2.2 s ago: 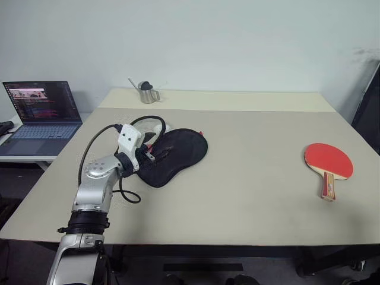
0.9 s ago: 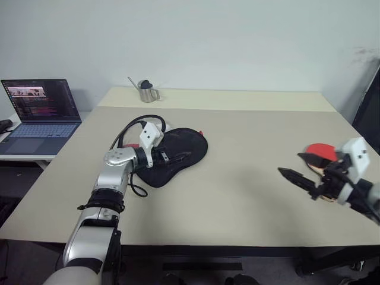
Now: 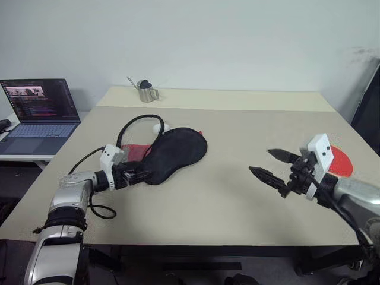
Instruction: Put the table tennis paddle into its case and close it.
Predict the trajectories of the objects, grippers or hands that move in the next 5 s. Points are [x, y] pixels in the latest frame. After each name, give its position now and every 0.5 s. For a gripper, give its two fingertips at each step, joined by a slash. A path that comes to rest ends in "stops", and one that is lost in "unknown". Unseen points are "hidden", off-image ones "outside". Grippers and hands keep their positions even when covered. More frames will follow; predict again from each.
red and black paddle case: [160, 150] [162, 149] [165, 148] [168, 147] [179, 146] [192, 146] stops
white plush keychain: [161, 129] [163, 129] [165, 128] [167, 128] [168, 128] [169, 128] [169, 128] [168, 128] [166, 128] stops
left gripper: [151, 173]/[146, 164] [155, 174]/[150, 167] [159, 172]/[155, 167] [163, 170]/[161, 167] [181, 170]/[178, 168] [198, 169]/[197, 167] [192, 184]/[188, 174] [183, 166]/[178, 154] [179, 149]/[173, 138] stops
right gripper: [249, 167]/[268, 150] [244, 168]/[261, 148] [243, 171]/[259, 151] [242, 174]/[257, 153] [244, 174]/[259, 153] [246, 175]/[261, 154] [247, 167]/[264, 147] [240, 154]/[259, 143] [226, 152]/[244, 145] [212, 158]/[225, 147] [207, 162]/[217, 152]

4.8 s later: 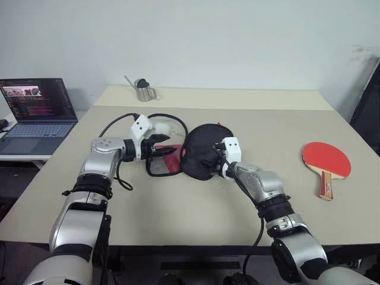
red and black paddle case: [186, 147] [193, 149] [200, 151] [215, 153] [221, 153] [221, 154] [221, 154] [221, 154] [220, 154] [218, 155] [216, 155]
white plush keychain: [163, 129] [167, 130] [170, 131] [185, 134] [189, 135] [189, 135] [189, 135] hidden [188, 135] [186, 135] [184, 135]
left gripper: [177, 149]/[170, 138] [180, 151]/[174, 139] [184, 152]/[178, 140] [187, 154]/[181, 142] [190, 154]/[184, 141] [197, 154]/[191, 141] [217, 150]/[212, 134] [235, 162]/[236, 142] [237, 164]/[236, 144] [235, 162]/[235, 143] [234, 160]/[233, 141]
right gripper: [201, 162]/[214, 150] [214, 162]/[222, 155] [227, 163]/[230, 160] [246, 163]/[249, 160] [252, 163]/[255, 160] [257, 160]/[267, 153] [269, 157]/[290, 148] [305, 172]/[328, 173] [316, 175]/[334, 176] [315, 173]/[329, 175] [312, 173]/[325, 174]

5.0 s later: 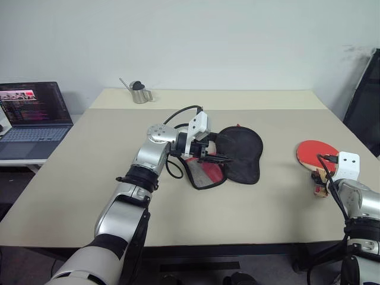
red table tennis paddle: [319, 162] [306, 154] [290, 144] [272, 145] [253, 145] [239, 145] [239, 145] [239, 145] [239, 145] [243, 147] [244, 147]
left gripper: [234, 160]/[233, 141] [225, 155]/[223, 138] [213, 150]/[210, 134] [212, 150]/[208, 134] [210, 149]/[206, 134] [209, 149]/[205, 134] [209, 149]/[205, 134] [210, 149]/[205, 134] [196, 141]/[188, 128] [166, 151]/[157, 140] [174, 157]/[164, 146]
right gripper: [312, 173]/[325, 174] [303, 167]/[314, 167] [290, 160]/[302, 160] [272, 161]/[283, 160] [253, 161]/[264, 159] [238, 161]/[249, 159] [234, 156]/[249, 155] [230, 149]/[251, 148] [243, 147]/[265, 135] [245, 163]/[262, 142] [246, 163]/[263, 143]

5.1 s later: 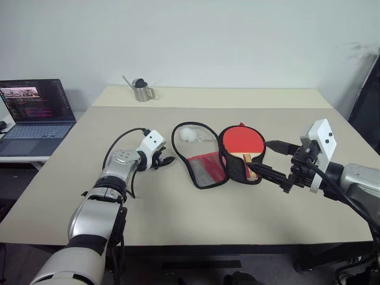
red table tennis paddle: [244, 147] [246, 147] [245, 147] [245, 147] [245, 147] [244, 147] [243, 147] [235, 147] [234, 147] [227, 153] [218, 164]
red and black paddle case: [220, 154] [223, 153] [243, 153] [243, 153] [243, 153] [242, 153] [241, 153] [236, 152] [235, 151] [227, 158] [217, 172]
left gripper: [175, 158]/[166, 148] [195, 162]/[187, 153] [264, 150]/[259, 135] [235, 150]/[229, 134] [215, 154]/[208, 135] [218, 155]/[211, 133] [218, 156]/[211, 134] [218, 157]/[212, 134] [206, 164]/[201, 143] [197, 180]/[195, 159] [190, 194]/[192, 171]
right gripper: [246, 163]/[264, 143] [248, 161]/[267, 141] [265, 158]/[286, 141] [269, 155]/[290, 143] [264, 152]/[285, 147] [256, 157]/[275, 154] [252, 159]/[268, 156] [245, 159]/[256, 156] [245, 160]/[249, 157] [235, 168]/[239, 166] [224, 181]/[227, 178]

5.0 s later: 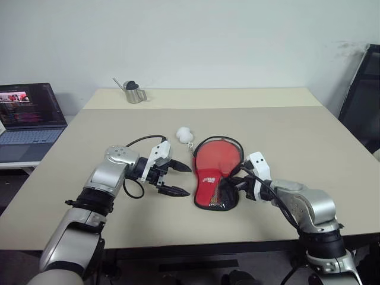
red table tennis paddle: [218, 164] [220, 177] [224, 183] [227, 184] [226, 185] [226, 185] [227, 185] [227, 185] [228, 185] stops
red and black paddle case: [217, 172] [221, 186] [226, 195] [229, 197] [228, 197] [228, 197] [229, 197] [230, 197] stops
white plush keychain: [185, 135] [188, 145] [190, 151] [191, 152] [191, 152] [190, 152] [191, 151] [192, 152] [194, 152] [197, 152] [200, 151]
left gripper: [190, 194]/[192, 171] [187, 202]/[191, 178] [186, 204]/[191, 179] [184, 205]/[188, 180] [184, 204]/[187, 180] [193, 181]/[190, 160] [202, 159]/[191, 143] [206, 156]/[192, 144] [207, 156]/[194, 147] [207, 156]/[197, 148] [207, 155]/[200, 149]
right gripper: [224, 181]/[227, 178] [229, 195]/[233, 192] [235, 203]/[238, 200] [237, 206]/[240, 203] [240, 203]/[254, 197] [231, 190]/[251, 179] [218, 183]/[236, 171] [215, 184]/[233, 172] [216, 187]/[234, 175] [215, 190]/[233, 178] [214, 192]/[232, 181]

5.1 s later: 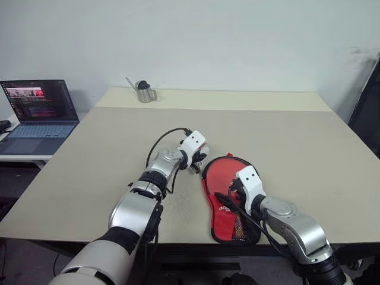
white plush keychain: [201, 151] hidden hidden hidden [239, 149] stops
left gripper: [207, 155]/[201, 150] [219, 151]/[214, 146] [232, 148]/[228, 143] [246, 151]/[242, 147] [249, 153]/[238, 138] [243, 141]/[228, 121] [236, 153]/[225, 132] [232, 176]/[224, 154] [230, 183]/[222, 161] stops
right gripper: [214, 193]/[232, 181] [214, 193]/[232, 183] [214, 195]/[233, 184] [216, 196]/[235, 186] [214, 196]/[233, 186] [217, 195]/[236, 186] [234, 173]/[255, 166] [248, 145]/[269, 142] [238, 143]/[256, 141] [232, 150]/[245, 145] [234, 150]/[242, 146]

